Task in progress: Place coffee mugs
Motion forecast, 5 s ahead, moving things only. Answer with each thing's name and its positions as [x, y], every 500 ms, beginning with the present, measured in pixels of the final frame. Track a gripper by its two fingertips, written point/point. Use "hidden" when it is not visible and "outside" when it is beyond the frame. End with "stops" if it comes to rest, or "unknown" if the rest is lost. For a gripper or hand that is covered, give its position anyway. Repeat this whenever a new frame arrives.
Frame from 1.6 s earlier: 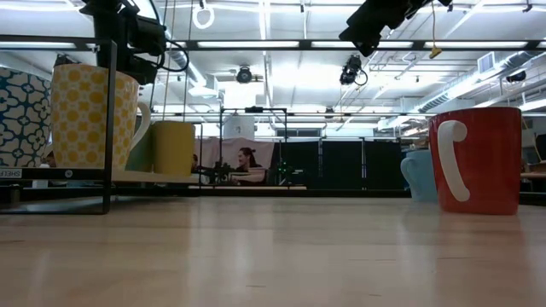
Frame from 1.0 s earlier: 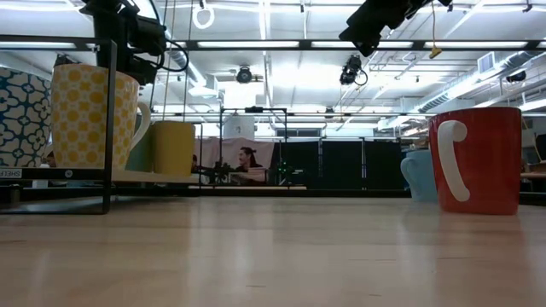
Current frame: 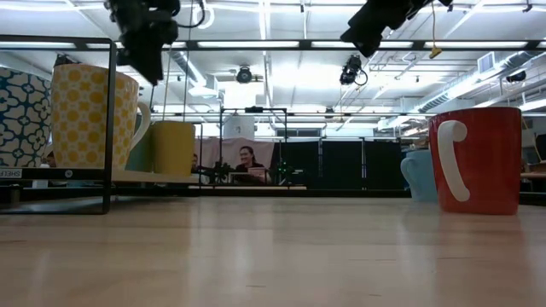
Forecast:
red mug with white handle: [475, 160] [475, 160] [475, 160] [471, 159] [453, 155] [425, 144] [330, 117] [265, 138] [255, 155] [254, 165] [254, 165]
robot's left gripper: [156, 84]/[161, 79] [197, 57]/[199, 49] [205, 43]/[206, 34] stops
robot's right gripper: [350, 26]/[343, 40] [403, 51]/[392, 67] [435, 93]/[424, 101] [453, 132]/[441, 139] [451, 142]/[445, 146] [420, 134]/[420, 136] [342, 103]/[344, 105] [276, 124]/[278, 125] [272, 142]/[275, 143] [270, 148]/[273, 150] [266, 145]/[273, 148]

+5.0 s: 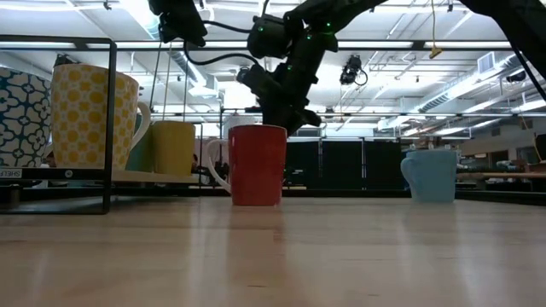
red mug with white handle: [254, 165] [254, 165] [254, 165] [254, 165] [254, 165] [254, 165] [254, 165] [254, 165] [241, 165] [236, 161] [233, 142]
robot's left gripper: [204, 45]/[205, 36] [204, 45]/[205, 36] [204, 45]/[205, 36] [204, 45]/[206, 36] [206, 44]/[208, 35] [228, 47]/[233, 38] [237, 109]/[245, 104] [228, 142]/[237, 138] [214, 145]/[223, 143] [217, 144]/[220, 144] [224, 130]/[224, 130]
robot's right gripper: [266, 145]/[273, 148] [262, 144]/[271, 148] [261, 114]/[269, 120] [283, 48]/[288, 57] [340, 26]/[342, 35] [369, 78]/[373, 85] [373, 94]/[376, 100] [372, 93]/[375, 100] stops

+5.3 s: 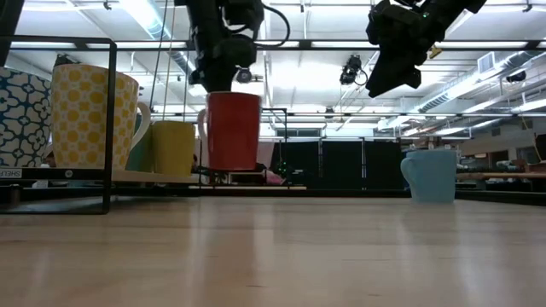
red mug with white handle: [232, 131] [205, 116] [194, 123] [183, 129] [174, 133] [167, 139] [163, 142] stops
robot's left gripper: [225, 111]/[225, 111] [201, 98]/[201, 98] [191, 100]/[192, 100] [178, 113]/[178, 113] [171, 112]/[172, 112] [166, 114]/[167, 114] [162, 114]/[163, 114] [162, 114]/[164, 113] [171, 109]/[172, 108] [193, 102]/[194, 101] [189, 117]/[189, 116]

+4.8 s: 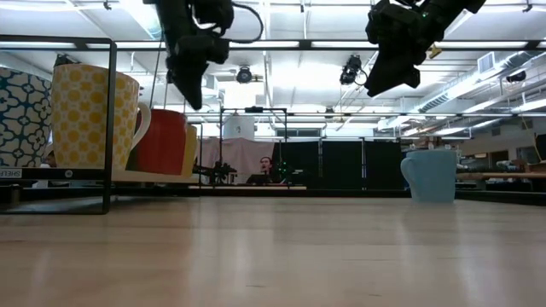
light blue mug: [430, 176] [430, 176] [430, 176] [430, 176] [430, 176] [430, 176] [430, 176] [428, 176] [402, 157] [340, 129] [262, 135]
robot's left gripper: [197, 109]/[198, 108] [185, 120]/[185, 120] [193, 118]/[194, 118] [225, 105]/[226, 103] [228, 102]/[229, 101] [228, 102]/[229, 101] [228, 102]/[229, 101] [229, 102]/[229, 100] [228, 102]/[229, 100] [216, 82]/[216, 80] [195, 64]/[195, 62]
robot's right gripper: [366, 89]/[369, 96] [365, 87]/[368, 95] [365, 87]/[368, 95] [366, 95]/[370, 101] [401, 124]/[405, 123] [424, 142]/[428, 141] [433, 159]/[437, 157] [436, 164]/[438, 163] [413, 150]/[414, 150] [353, 117]/[354, 118] [272, 120]/[273, 121]

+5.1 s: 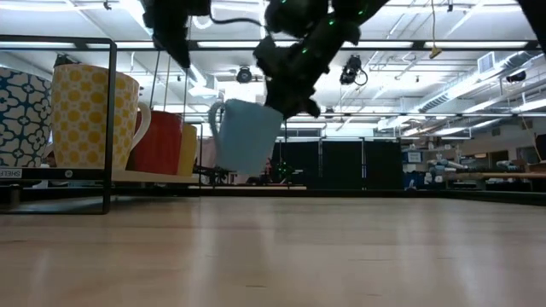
light blue mug: [247, 137] [247, 168] [248, 170] [248, 171] [248, 171] [248, 171] [248, 171] [248, 171] [248, 171] [249, 171] [247, 167]
robot's left gripper: [189, 66]/[189, 64] [178, 69]/[178, 67] [179, 69]/[180, 67] [179, 69]/[180, 67] [180, 69]/[180, 67] [214, 58]/[215, 55] [248, 82]/[252, 76] [252, 130]/[254, 128] [252, 141]/[254, 139] [250, 164]/[252, 163] [251, 160]/[251, 160]
robot's right gripper: [263, 127]/[264, 128] [262, 154]/[264, 155] [260, 154]/[262, 155] [258, 153]/[264, 156] [256, 129]/[264, 137] [299, 69]/[304, 77] [342, 74]/[347, 78] [359, 93]/[363, 94] stops

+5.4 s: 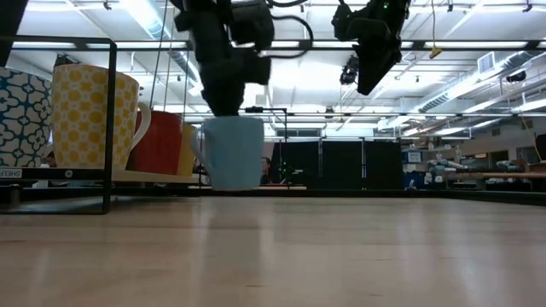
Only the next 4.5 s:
light blue mug: [232, 153] [206, 87] [150, 77] [108, 72] [99, 72] [93, 111] [91, 129] [90, 134] stops
robot's left gripper: [237, 141]/[237, 141] [214, 86]/[214, 85] [167, 58]/[166, 58] [122, 63]/[122, 63] [117, 66]/[116, 65] [100, 99]/[99, 99] [91, 124]/[90, 123] [97, 124]/[96, 124] stops

